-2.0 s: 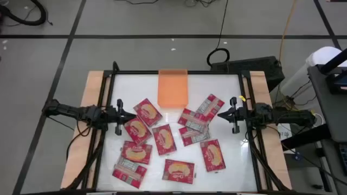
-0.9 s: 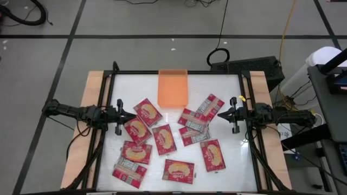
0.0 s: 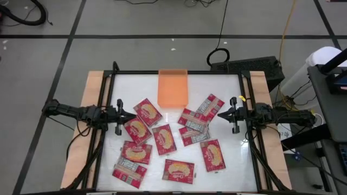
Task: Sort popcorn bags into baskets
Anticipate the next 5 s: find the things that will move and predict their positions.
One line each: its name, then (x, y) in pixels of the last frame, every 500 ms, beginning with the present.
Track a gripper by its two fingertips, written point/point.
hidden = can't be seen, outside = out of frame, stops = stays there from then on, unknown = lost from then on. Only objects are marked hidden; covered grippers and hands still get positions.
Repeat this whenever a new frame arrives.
robot's right gripper: (217, 116)/(217, 116) (217, 116)/(217, 116) (217, 116)/(217, 116) (217, 116)/(217, 116) (219, 114)/(219, 114) (223, 105)/(223, 105) (208, 107)/(208, 107) (207, 117)/(207, 116) (210, 126)/(210, 119) (207, 127)/(205, 122) (200, 124)/(200, 124)

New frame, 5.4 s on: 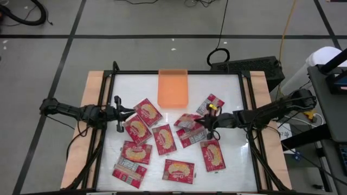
red popcorn bag: (189, 121) (187, 117) (185, 112) (185, 112) (184, 109) (165, 95) (159, 99) (160, 100) (160, 102) (159, 102) (157, 103)
robot's left gripper: (136, 110)/(136, 112) (145, 107)/(146, 117) (169, 103)/(171, 114) (186, 104)/(188, 116) (187, 104)/(187, 104) (165, 90)/(166, 92) (154, 94)/(154, 95) (154, 95)/(154, 97) (155, 98)/(155, 99) (152, 98)/(152, 99) (152, 99)/(152, 99)
robot's right gripper: (194, 119)/(194, 119) (191, 107)/(191, 107) (191, 104)/(191, 104) (191, 104)/(191, 104) (191, 102)/(191, 102) (190, 105)/(192, 99) (181, 110)/(183, 102) (173, 110)/(174, 101) (174, 111)/(175, 101) (173, 112)/(173, 102) (164, 109)/(165, 103)

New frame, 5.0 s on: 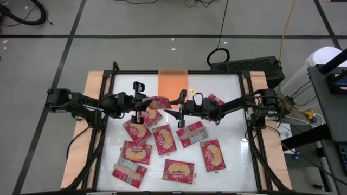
red popcorn bag: (157, 103) (162, 102) (167, 100) (164, 94) (163, 93) (168, 94) (172, 74) (173, 76) (173, 77) (174, 82) (174, 84)
robot's left gripper: (152, 99)/(152, 99) (153, 90)/(154, 99) (166, 90)/(167, 100) (164, 91)/(165, 92) (154, 92)/(155, 92) (158, 91)/(159, 93) (149, 79)/(152, 86) (153, 90)/(155, 97) stops
robot's right gripper: (164, 109)/(165, 103) (173, 108)/(173, 108) (182, 102)/(182, 102) (182, 99)/(183, 97) (176, 97)/(178, 89) (175, 91)/(175, 91) (181, 72)/(181, 71) (179, 74)/(179, 74) (178, 75)/(179, 74) (179, 71)/(180, 68) (174, 81)/(174, 81)

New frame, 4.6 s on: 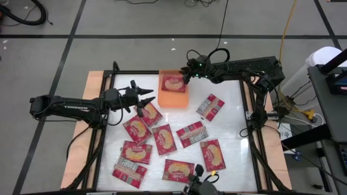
red popcorn bag: (148, 112) (148, 112) (148, 112) (148, 112) (148, 112) (148, 112) (148, 113) (147, 111) (146, 105) stops
robot's left gripper: (154, 91)/(155, 97) (154, 92)/(155, 98) (154, 94)/(156, 99) (154, 94)/(156, 99) (152, 107)/(154, 112) (134, 105)/(140, 107) (132, 107)/(139, 110) (140, 106)/(140, 107) (141, 101)/(141, 101) (145, 98)/(145, 99) (148, 100)/(148, 100)
robot's right gripper: (178, 71)/(180, 69) (173, 83)/(173, 83) (176, 87)/(176, 87) (177, 83)/(177, 83) (174, 90)/(174, 90) (177, 102)/(177, 102) (180, 104)/(180, 104) (176, 108)/(176, 108) (171, 104)/(172, 101) (159, 106)/(161, 97) (154, 110)/(155, 104)

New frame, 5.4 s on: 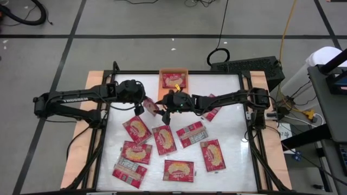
red popcorn bag: (150, 106) (156, 103) (162, 100) (168, 97) (174, 94) (174, 91) (169, 84) (170, 88) (173, 93) (174, 97) (174, 96)
robot's left gripper: (147, 98)/(147, 98) (149, 98)/(149, 99) (149, 94)/(150, 97) (154, 89)/(157, 96) (163, 89)/(165, 101) (164, 94)/(164, 95) (154, 83)/(155, 84) (160, 85)/(160, 86) (164, 90)/(164, 91) (165, 95)/(165, 96) (169, 90)/(169, 93)
robot's right gripper: (154, 110)/(156, 103) (157, 105)/(158, 103) (164, 98)/(164, 98) (182, 88)/(182, 87) (185, 91)/(185, 91) (185, 93)/(185, 92) (184, 92)/(186, 88) (187, 104)/(188, 99) (188, 107)/(189, 103) (192, 104)/(193, 100) (194, 105)/(195, 101)

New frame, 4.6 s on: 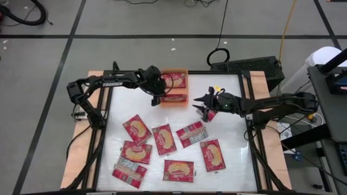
robot's left gripper: (166, 95)/(166, 97) (169, 90)/(169, 94) (169, 88)/(170, 89) (166, 94)/(167, 94) (167, 99)/(167, 99) (168, 100)/(168, 102) (165, 101)/(165, 103) (163, 99)/(164, 100) (164, 99)/(165, 101) (167, 99)/(168, 101) (173, 104)/(173, 106)
robot's right gripper: (192, 104)/(194, 100) (194, 105)/(195, 101) (196, 105)/(197, 100) (203, 105)/(205, 101) (207, 100)/(209, 97) (203, 99)/(205, 95) (202, 98)/(205, 92) (203, 115)/(205, 108) (210, 123)/(210, 115) (209, 121)/(209, 117) (201, 114)/(201, 114)

